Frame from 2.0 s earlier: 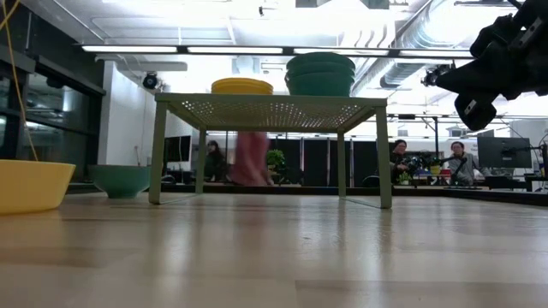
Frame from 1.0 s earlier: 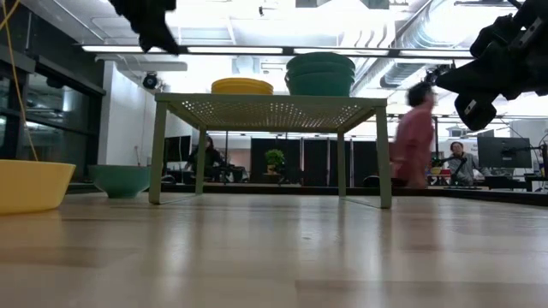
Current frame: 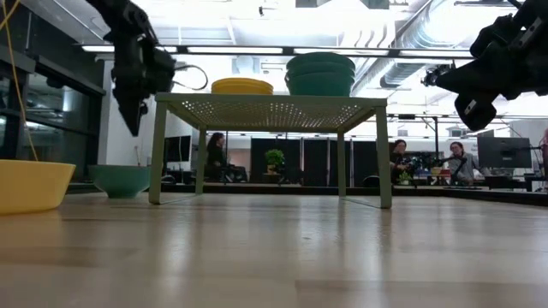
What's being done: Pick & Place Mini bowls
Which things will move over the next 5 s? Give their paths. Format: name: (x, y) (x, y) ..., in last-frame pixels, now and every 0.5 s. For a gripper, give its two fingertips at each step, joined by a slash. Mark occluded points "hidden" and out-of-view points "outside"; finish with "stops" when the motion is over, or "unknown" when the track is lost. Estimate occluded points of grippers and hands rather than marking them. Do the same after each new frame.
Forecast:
green bowl with patterned interior: (122, 181) (122, 181) (122, 181) (122, 181) (122, 181) (122, 181) (122, 181) (122, 181) (121, 181) (134, 169) (140, 131)
robot's left gripper: (135, 134)/(133, 128) (125, 156)/(126, 151) (123, 169)/(125, 167) (122, 172)/(123, 171) (127, 172)/(128, 171) (128, 172)/(129, 170) (131, 172)/(132, 171) (131, 174)/(131, 173) (120, 184)/(120, 184) (133, 169)/(133, 169) (141, 133)/(141, 133)

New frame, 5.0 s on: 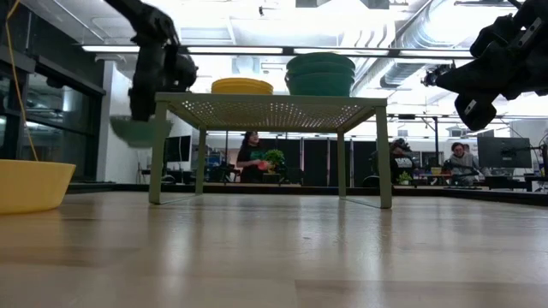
green bowl with patterned interior: (140, 131) (169, 86) (201, 48) (239, 36) (265, 23) (285, 25) (300, 22) (308, 14) stops
robot's left gripper: (141, 133)/(141, 133) (172, 81)/(172, 81) (197, 60)/(197, 59) (240, 41)/(240, 41) (263, 28)/(263, 28) (287, 23)/(287, 23) (301, 8)/(301, 9) outside outside outside outside
robot's right gripper: (438, 83)/(438, 83) (438, 83)/(438, 83) (438, 82)/(438, 83) (429, 71)/(429, 71) (430, 15)/(430, 15) (355, 3)/(357, 10) outside outside (327, 5)/(335, 1) (329, 6)/(332, 4) (334, 4)/(334, 3)

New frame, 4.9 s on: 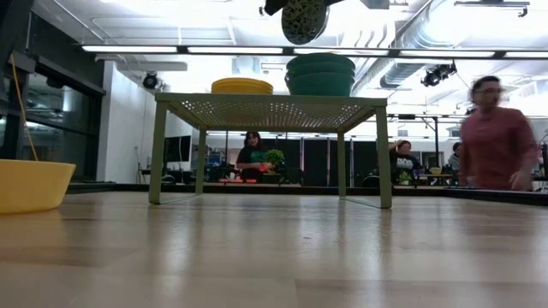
green bowl with patterned interior: (306, 17) (315, 6) (327, 4) (341, 14) (346, 16) (342, 17) (341, 17) (344, 15) (330, 16) (299, 12) (314, 30)
robot's left gripper: outside outside outside (327, 12)/(327, 12) (333, 13)/(333, 13) (336, 5)/(337, 5) (337, 4)/(337, 4) (337, 9)/(337, 9) (323, 15)/(323, 15) (294, 27)/(294, 26) (305, 50)/(305, 49)
robot's right gripper: (331, 7)/(331, 7) outside (372, 7)/(377, 11) outside outside (359, 9)/(365, 12) (359, 9)/(362, 10) (365, 8)/(365, 8) (395, 9)/(397, 13) (407, 25)/(409, 30) (420, 43)/(425, 47)

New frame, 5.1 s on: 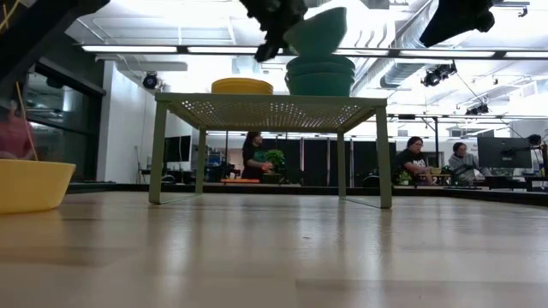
green bowl with patterned interior: (317, 33) (318, 41) (312, 52) (315, 63) (319, 66) (320, 67) (321, 67) stops
robot's left gripper: (306, 52)/(306, 51) (304, 60)/(304, 59) (296, 67)/(296, 67) (297, 76)/(297, 76) (302, 79)/(304, 77) (305, 78)/(310, 72) (308, 75)/(312, 69) (314, 74)/(323, 58) (313, 75)/(324, 58) (311, 76)/(324, 58) (317, 72)/(331, 52)
robot's right gripper: (420, 43)/(424, 46) (422, 45)/(426, 48) (424, 47)/(428, 50) (424, 47)/(428, 50) (429, 50)/(432, 53) stops

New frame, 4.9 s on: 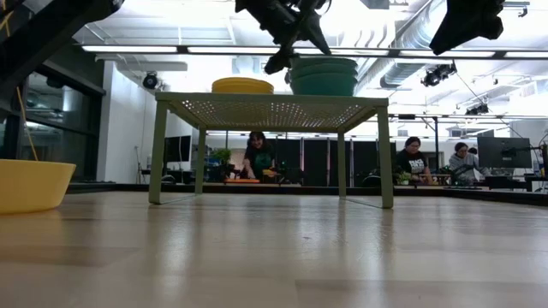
yellow bowl: (22, 186) (22, 186) (22, 186) (22, 186) (22, 186) (22, 186) (22, 186) (22, 186) (22, 186) (22, 186) (45, 153)
robot's left gripper: (314, 74)/(328, 55) (312, 77)/(326, 61) (318, 63)/(325, 49) (289, 27)/(290, 15) (260, 31)/(257, 23) (215, 27)/(210, 19) (141, 78)/(135, 66) (72, 132)/(58, 119) (48, 177)/(27, 174) (41, 181)/(31, 180) (37, 180)/(37, 180)
robot's right gripper: (430, 49)/(434, 54) (430, 50)/(434, 54) (419, 35)/(420, 41) (409, 32)/(410, 39) (406, 29)/(407, 38) (412, 34)/(412, 42) (419, 37)/(419, 46) stops

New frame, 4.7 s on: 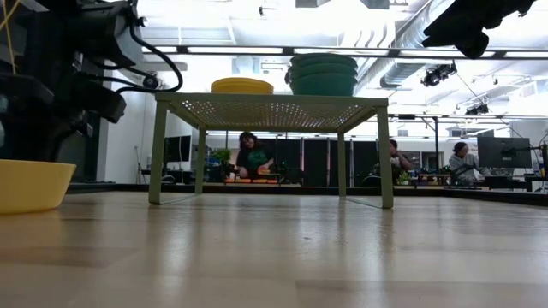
yellow bowl: (22, 186) (60, 132) (99, 78) (137, 25) (202, 27) (238, 52) (235, 72) (234, 75) (237, 73) (248, 73) (245, 75)
robot's left gripper: (39, 181)/(34, 180) (30, 179)/(30, 179) (52, 123)/(52, 123) (132, 50)/(132, 50) (188, 42)/(188, 42) (225, 62)/(225, 62) (224, 82)/(224, 82) (214, 84)/(214, 84) (225, 88)/(225, 88) (238, 89)/(238, 89) (236, 86)/(240, 79)

